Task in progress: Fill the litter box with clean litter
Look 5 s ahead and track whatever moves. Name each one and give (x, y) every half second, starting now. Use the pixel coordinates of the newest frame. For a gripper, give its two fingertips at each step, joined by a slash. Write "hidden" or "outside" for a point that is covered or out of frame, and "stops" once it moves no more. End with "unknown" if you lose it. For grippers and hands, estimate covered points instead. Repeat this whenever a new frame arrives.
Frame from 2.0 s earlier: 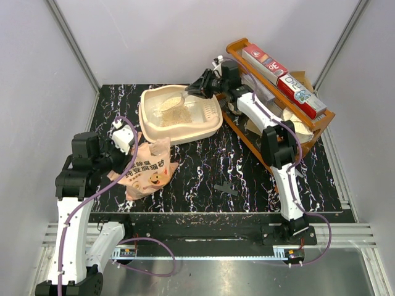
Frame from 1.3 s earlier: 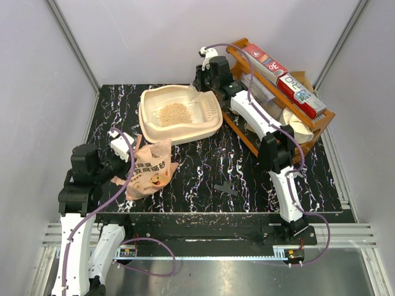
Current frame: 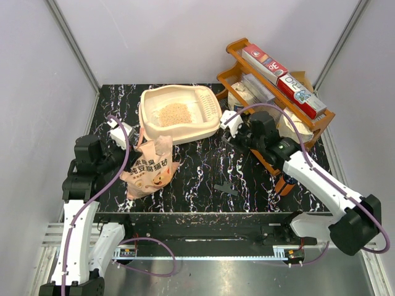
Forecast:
clear plastic scoop: (230, 142) (224, 153) stops
peach cat litter bag: (150, 167) (150, 167) (151, 167) (151, 167) (154, 167) (159, 168) (163, 167) (166, 168) stops
robot's left gripper: (141, 152)/(142, 152) (141, 152)/(142, 152) (142, 152)/(143, 153) (143, 153)/(144, 154) (149, 153)/(149, 153) (155, 152)/(155, 153) (157, 152)/(157, 152) stops
robot's right gripper: (228, 140)/(231, 136) (223, 161)/(225, 152) (210, 162)/(215, 149) (195, 155)/(202, 143) (180, 132)/(190, 124) (179, 141)/(189, 136) (185, 143)/(185, 143) (192, 151)/(195, 148) (204, 161)/(207, 150) (193, 166)/(194, 153) (183, 163)/(185, 154)

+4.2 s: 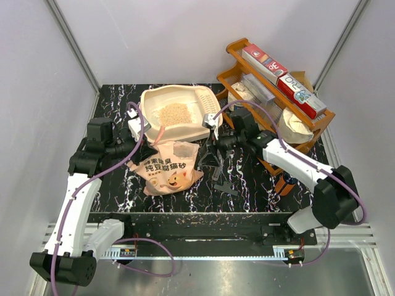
robot's left gripper: (157, 150)/(158, 150) (158, 149)/(158, 150) (158, 149)/(158, 150) (150, 108)/(156, 115) (173, 123)/(174, 125) (191, 149)/(191, 150) (191, 150)/(191, 151) (191, 149)/(191, 150) (190, 151)/(190, 151) (188, 149)/(188, 150) (185, 153)/(186, 153)
robot's right gripper: (199, 164)/(201, 151) (188, 167)/(188, 154) (183, 158)/(183, 157) (183, 156)/(183, 156) (184, 157)/(184, 157) (186, 157)/(186, 157) (190, 157)/(191, 156) (192, 158)/(195, 151) (188, 155)/(192, 145) (189, 157)/(191, 148) (185, 157)/(187, 149)

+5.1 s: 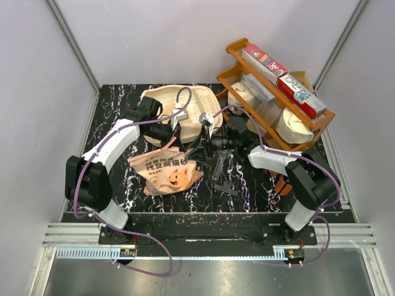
peach cat litter bag: (166, 170) (167, 170) (167, 170) (166, 168) (167, 167) (169, 164) (171, 162) (171, 162) (171, 162) (172, 162) (172, 165)
robot's left gripper: (185, 152)/(186, 152) (185, 151)/(185, 152) (141, 121)/(147, 124) (124, 160)/(133, 164) (132, 163)/(141, 170) (147, 151)/(153, 155) (150, 152)/(150, 152) (151, 153)/(151, 153) (153, 153)/(155, 151) (155, 151)/(155, 151) (154, 157)/(154, 157)
robot's right gripper: (185, 157)/(186, 150) (184, 156)/(185, 152) (184, 152)/(184, 152) (184, 150)/(184, 150) (184, 150)/(184, 150) (184, 149)/(184, 149) (190, 151)/(190, 151) (191, 152)/(191, 152) (192, 150)/(193, 151) (189, 153)/(189, 153) (192, 152)/(192, 152)

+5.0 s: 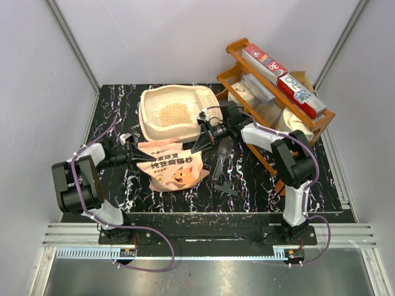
peach cat litter bag: (172, 166) (172, 165) (175, 165) (175, 168) (175, 169) (175, 169) (175, 170) (175, 170) (176, 170) (178, 170) (181, 167)
robot's left gripper: (155, 158)/(155, 158) (143, 151)/(145, 145) (151, 147)/(157, 161) (171, 149)/(172, 163) (172, 157)/(172, 161) (171, 159)/(171, 160) (171, 160)/(171, 160) (171, 160)/(171, 160) (168, 158)/(170, 163) (157, 164)/(157, 164) (163, 148)/(167, 158)
robot's right gripper: (192, 152)/(192, 152) (193, 154)/(193, 154) (194, 155)/(194, 155) (195, 154)/(195, 154) (198, 150)/(199, 153) (204, 141)/(206, 139) (194, 157)/(191, 146) (193, 161)/(189, 152) (191, 156)/(191, 156) (193, 151)/(193, 151) (196, 147)/(196, 147)

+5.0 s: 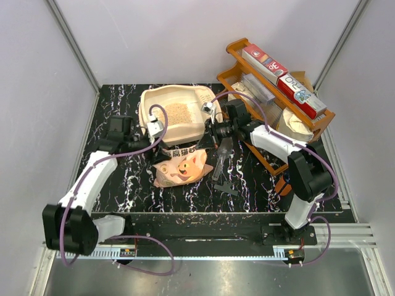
black bag clip: (226, 189) (226, 189) (226, 189) (226, 189) (226, 189) (226, 189) (225, 191) (223, 183) (217, 162) (208, 155) (207, 154)
robot's left gripper: (168, 147)/(171, 157) (185, 143)/(186, 151) (191, 148)/(191, 149) (192, 150)/(192, 150) (192, 150)/(192, 150) (192, 150)/(192, 150) (192, 151)/(192, 151) (192, 151)/(192, 151) (192, 151)/(192, 151) (192, 149)/(193, 152) (195, 150)/(196, 155)
robot's right gripper: (196, 147)/(196, 147) (196, 147)/(196, 147) (197, 145)/(197, 145) (219, 147)/(224, 136) (233, 186)/(236, 178) (229, 186)/(230, 181) (228, 188)/(228, 188) (228, 185)/(228, 185) (222, 159)/(222, 159) (212, 152)/(212, 152) (211, 150)/(211, 150)

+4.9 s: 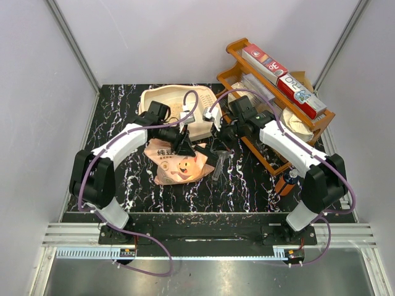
black bag clip: (207, 154) (206, 154) (206, 154) (206, 154) (209, 156) (217, 152) (217, 148) (215, 151) (212, 154) (206, 156) (201, 157)
robot's left gripper: (195, 151)/(196, 155) (197, 153)/(197, 153) (197, 153)/(197, 154) (198, 154)/(198, 154) (197, 153)/(197, 154) (197, 153)/(197, 153) (197, 153)/(197, 153) (197, 150)/(197, 153) (169, 152)/(172, 156) stops
robot's right gripper: (211, 150)/(211, 150) (211, 152)/(211, 151) (212, 155)/(215, 146) (209, 159)/(211, 152) (209, 155)/(209, 155) (222, 150)/(222, 150) (222, 145)/(222, 145) (217, 150)/(217, 150) (215, 149)/(215, 149) (210, 153)/(210, 153) (203, 154)/(203, 154)

